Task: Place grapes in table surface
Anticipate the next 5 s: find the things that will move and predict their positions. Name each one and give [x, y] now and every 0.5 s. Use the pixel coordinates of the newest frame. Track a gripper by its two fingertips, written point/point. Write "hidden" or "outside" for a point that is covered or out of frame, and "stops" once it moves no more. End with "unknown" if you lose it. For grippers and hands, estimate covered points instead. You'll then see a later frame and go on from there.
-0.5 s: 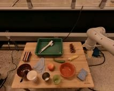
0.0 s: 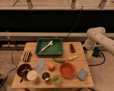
robot's right gripper: [87, 59]/[82, 49] [87, 59]/[82, 49] [87, 59]/[82, 49] [87, 59]/[82, 49] [87, 58]/[81, 48] [82, 55]/[76, 46] [80, 53]/[73, 45] [78, 52]/[70, 46] [77, 52]/[68, 46] [76, 52]/[69, 48] [73, 51]/[71, 50]

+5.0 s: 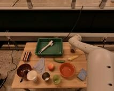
bunch of dark red grapes: [72, 49] [72, 47] [72, 46] [72, 45] [73, 44] [73, 43] [72, 45] [71, 47] [71, 48] [71, 49] [72, 51]
robot's right gripper: [73, 51]/[71, 50] [73, 49]/[72, 49] [72, 47]/[71, 47] [72, 45]/[71, 45] [72, 43]/[72, 43] [72, 44]/[72, 43] [72, 46]/[71, 45] [71, 48]/[70, 48] [74, 51]/[67, 47] [75, 52]/[67, 47] [76, 52]/[67, 47]

